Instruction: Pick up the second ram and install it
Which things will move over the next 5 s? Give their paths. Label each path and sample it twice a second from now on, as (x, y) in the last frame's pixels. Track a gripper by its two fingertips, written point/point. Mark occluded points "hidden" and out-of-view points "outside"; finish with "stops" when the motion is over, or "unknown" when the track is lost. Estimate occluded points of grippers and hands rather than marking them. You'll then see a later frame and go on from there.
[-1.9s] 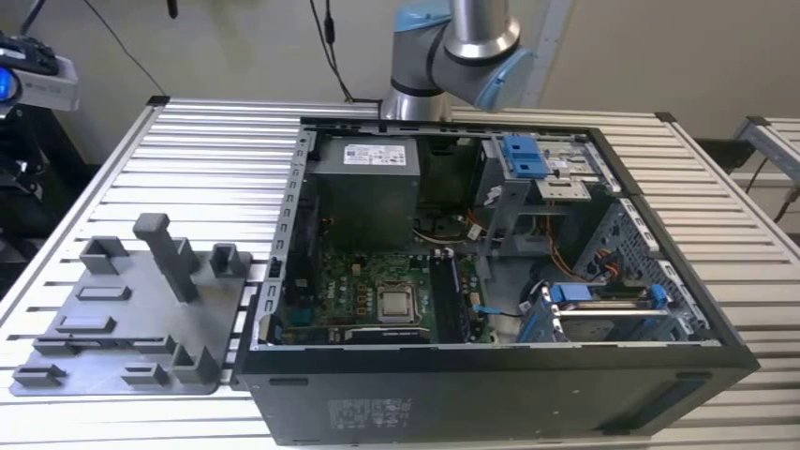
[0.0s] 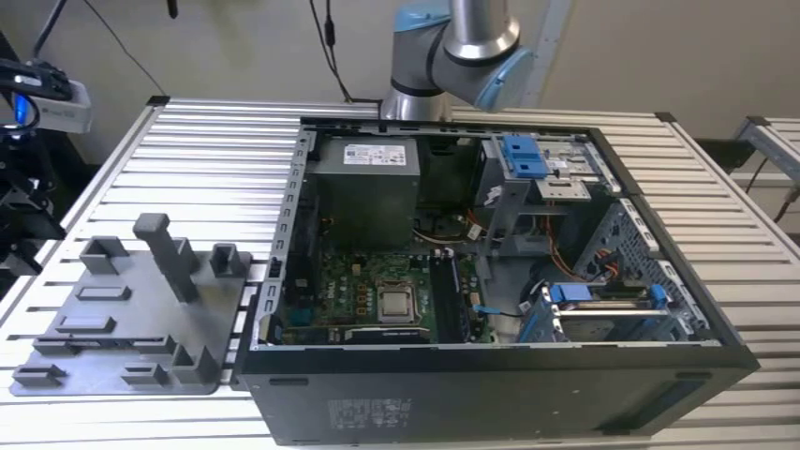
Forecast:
black robot gripper: (64, 235)/(39, 271) (64, 236)/(39, 271) (66, 239)/(42, 274) (68, 242)/(45, 277) (70, 245)/(48, 280) (72, 248)/(49, 282) (74, 250)/(51, 284) (75, 252)/(53, 287) (77, 254)/(54, 289) stops

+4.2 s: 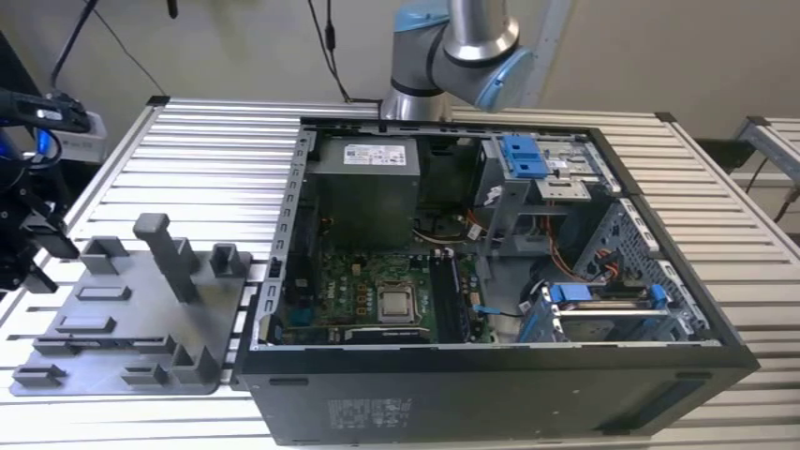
black robot gripper: (78, 255)/(55, 290) (79, 258)/(57, 292) (80, 260)/(58, 295) (81, 263)/(60, 298) (82, 265)/(61, 300) (84, 268)/(63, 303) (86, 270)/(65, 305) (89, 273)/(68, 308) (91, 277)/(71, 312) (94, 280)/(73, 315) (96, 284)/(76, 319)

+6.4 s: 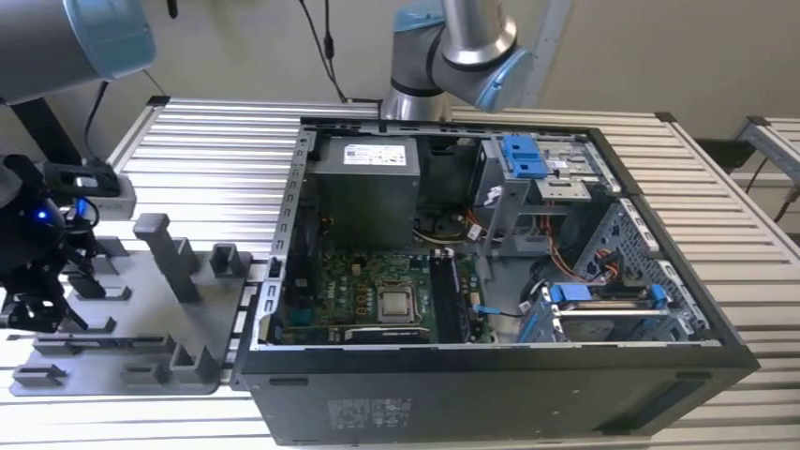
black robot gripper: (104, 295)/(86, 328) (106, 298)/(89, 330) (108, 301)/(91, 333) (110, 303)/(93, 336) (112, 307)/(96, 338) (114, 309)/(97, 341) (115, 312)/(99, 343) (116, 315)/(99, 347) (116, 319)/(100, 351) stops

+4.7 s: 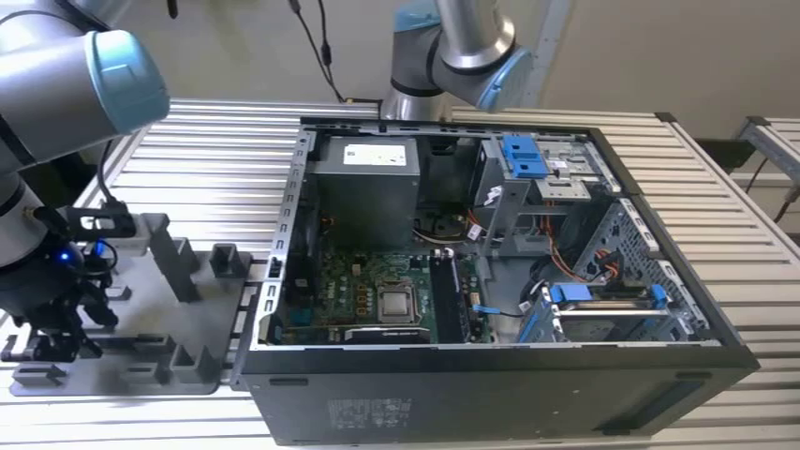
black robot gripper: (118, 323)/(101, 355) (118, 323)/(102, 356) (118, 325)/(103, 355) (116, 329)/(104, 350) (112, 335)/(108, 343) (111, 336)/(109, 341) (111, 336)/(109, 341) (111, 335)/(108, 341) (109, 333)/(106, 339) (106, 329)/(103, 335) (103, 325)/(101, 332)

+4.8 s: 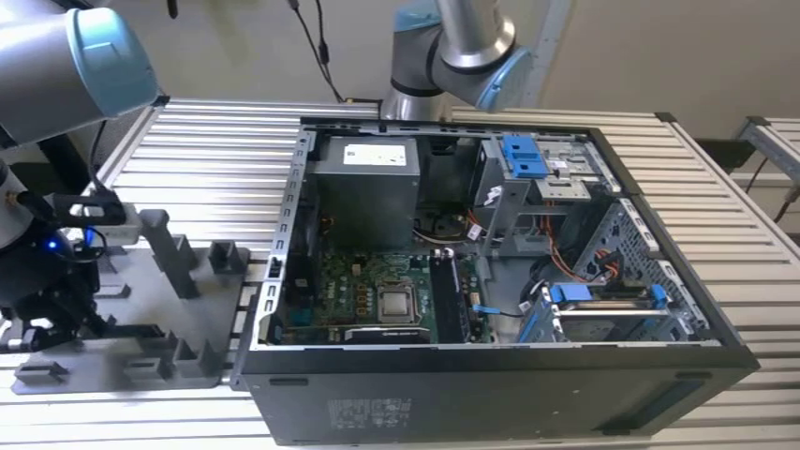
RAM stick: (96, 331) (95, 330) (93, 328) (92, 326) (91, 324) (90, 323) (88, 321) (86, 319) (84, 317) (81, 315) (79, 313)
black robot gripper: (104, 326)/(101, 333) (102, 324)/(100, 330) (101, 322)/(98, 328) (100, 320)/(97, 326) (99, 318)/(96, 324) (96, 316)/(94, 323) (95, 314)/(92, 320) (92, 311)/(90, 318) (90, 310)/(88, 316) (88, 307)/(85, 314) (85, 304)/(83, 311)

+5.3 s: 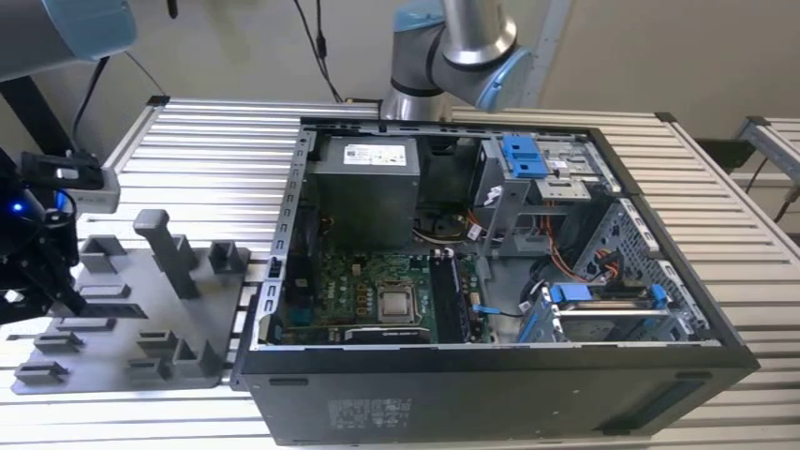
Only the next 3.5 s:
RAM stick: (78, 311) (75, 308) (72, 305) (69, 301) (66, 297) (62, 291) (54, 280) (43, 267)
black robot gripper: (84, 302)/(81, 309) (81, 300)/(79, 306) (78, 296)/(75, 302) (74, 292)/(71, 299) (69, 288)/(67, 294) (64, 282)/(62, 288) (55, 272)/(53, 278) (42, 259)/(40, 265)

